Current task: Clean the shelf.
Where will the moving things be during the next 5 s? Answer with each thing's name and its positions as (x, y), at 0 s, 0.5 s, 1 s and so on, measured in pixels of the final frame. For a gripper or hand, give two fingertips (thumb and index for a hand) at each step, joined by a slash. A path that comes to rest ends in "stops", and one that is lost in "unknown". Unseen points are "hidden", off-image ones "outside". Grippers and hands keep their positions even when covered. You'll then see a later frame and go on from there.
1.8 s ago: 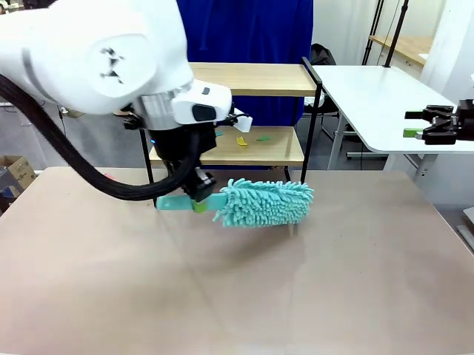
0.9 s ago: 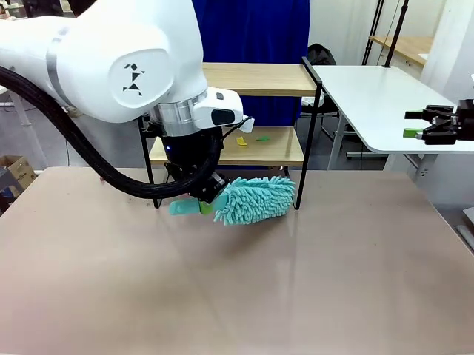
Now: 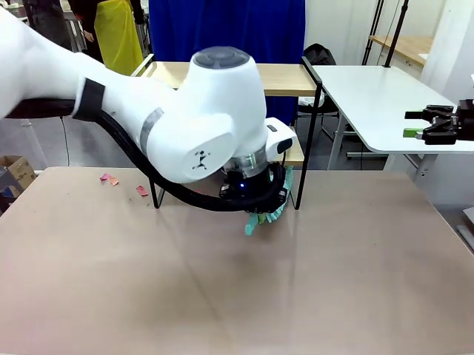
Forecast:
teal microfiber duster: (270, 197) (271, 198) (271, 198) (265, 200) (207, 203) (173, 199) (172, 196) (187, 199) (204, 204) (164, 221) (144, 238)
magenta paper scrap: hidden hidden (189, 194) hidden hidden hidden hidden hidden (168, 195) stops
red paper scrap: hidden hidden hidden hidden hidden (126, 194) (114, 194) hidden hidden (114, 194) (114, 194)
robot's left gripper: (262, 219)/(257, 218) (276, 216)/(271, 216) (278, 226)/(273, 226) (271, 228)/(266, 228) (211, 233)/(206, 233) (160, 227)/(155, 227) (165, 225)/(160, 224) (186, 218)/(181, 217) (170, 233)/(166, 231) (101, 238)/(100, 234) (56, 228)/(58, 223)

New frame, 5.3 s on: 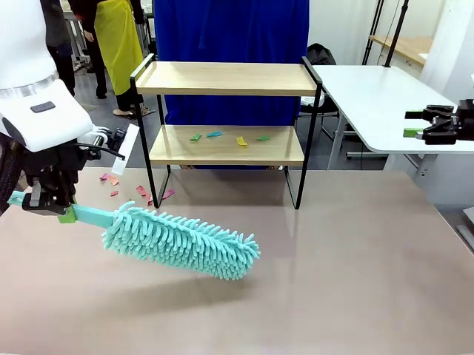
teal microfiber duster: (153, 237) (150, 241) (150, 241) (150, 241) (150, 241) (150, 241) (161, 234) (205, 188) (241, 164) (246, 159) (270, 148)
human hand: outside outside outside (232, 124)/(236, 129) (231, 130)/(234, 135) (231, 131)/(234, 136) (231, 131)/(234, 136) (232, 120)/(236, 125) (267, 123)/(273, 124) outside outside
robot's left gripper: (69, 220)/(71, 215) (66, 224)/(69, 219) (66, 224)/(69, 219) (66, 224)/(69, 219) (66, 224)/(69, 219) (66, 224)/(69, 219) (69, 224)/(71, 218) (126, 196)/(126, 192) (196, 180)/(191, 178) (204, 180)/(199, 178) (250, 172)/(244, 171)

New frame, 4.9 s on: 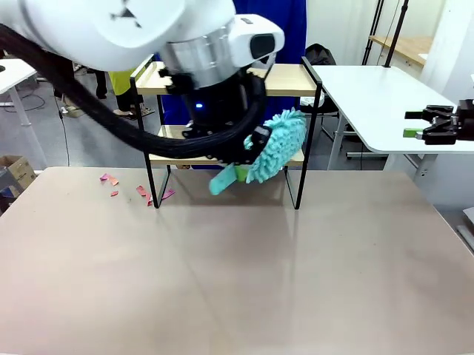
teal microfiber duster: (265, 150) (287, 141) (285, 141) (284, 146) (276, 149) (254, 153) (212, 154) (170, 153) (157, 149) (163, 142) (173, 144)
green paper scrap: hidden hidden (196, 138) (196, 138) (196, 138) hidden hidden hidden (131, 182) stops
green paper scrap: hidden hidden (263, 138) (263, 138) (261, 139) hidden hidden hidden hidden (140, 175) (140, 175)
yellow paper scrap: hidden hidden hidden hidden (241, 141) hidden hidden hidden (172, 177) stops
robot's left gripper: (240, 176)/(234, 175) (285, 164)/(278, 164) (296, 173)/(290, 173) (295, 181)/(290, 181) (291, 183)/(285, 182) (266, 188)/(261, 188) (213, 195)/(207, 194) (156, 194)/(151, 194) (140, 189)/(134, 187) (149, 179)/(143, 177) (145, 169)/(140, 167)

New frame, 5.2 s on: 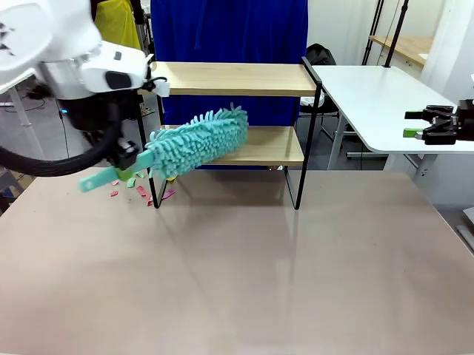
teal microfiber duster: (178, 146) (153, 158) (140, 197) (147, 228) (161, 236) (175, 238) (190, 235) (206, 232) (219, 227) (232, 222) (245, 216)
robot's left gripper: (130, 176)/(126, 173) (78, 176)/(77, 172) (31, 188)/(34, 183) (70, 216)/(74, 211) (79, 214)/(82, 209) (78, 215)/(81, 210) (78, 215)/(81, 210) (105, 221)/(108, 216) (156, 218)/(157, 213) (163, 223)/(164, 218) (163, 224)/(164, 219)
robot's right gripper: (405, 117)/(404, 132) (405, 117)/(404, 132) (405, 117)/(404, 132) (405, 117)/(404, 132) (405, 117)/(404, 132) (405, 117)/(404, 132) (405, 117)/(404, 132) (413, 78)/(419, 94) (396, 78)/(410, 95) (363, 107)/(371, 128) (356, 132)/(366, 153)

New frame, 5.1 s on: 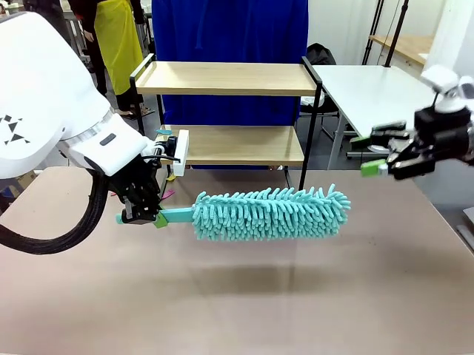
robot's left gripper: (163, 224)/(164, 219) (163, 224)/(164, 219) (163, 224)/(164, 219) (163, 224)/(164, 219) (163, 224)/(164, 219) (163, 224)/(164, 219) (163, 224)/(164, 219) (163, 224)/(164, 219) (158, 235)/(164, 205) (137, 208)/(141, 177) (74, 188)/(82, 163)
robot's right gripper: (351, 147)/(361, 168) (341, 187)/(352, 208) (331, 201)/(343, 221) (314, 200)/(325, 219) (298, 205)/(310, 225) (295, 217)/(302, 229) (294, 224)/(300, 234) stops

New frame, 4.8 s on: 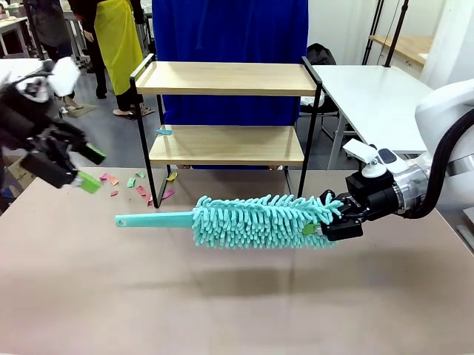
teal microfiber duster: (244, 222) (244, 222) (264, 141) (312, 55) (404, 41) (449, 79) (449, 101) (442, 116) (438, 122) stops
human hand: outside outside outside outside outside outside outside outside outside (369, 137)/(357, 153) (404, 89)/(388, 111)
robot's left gripper: (100, 189)/(106, 162) (58, 190)/(67, 166) (67, 191)/(75, 166) stops
robot's right gripper: (296, 228)/(298, 232) (296, 228)/(298, 232) (307, 172)/(309, 176) (356, 70)/(358, 72) (443, 54)/(440, 55) outside (471, 134)/(465, 134) (462, 139)/(457, 139) stops

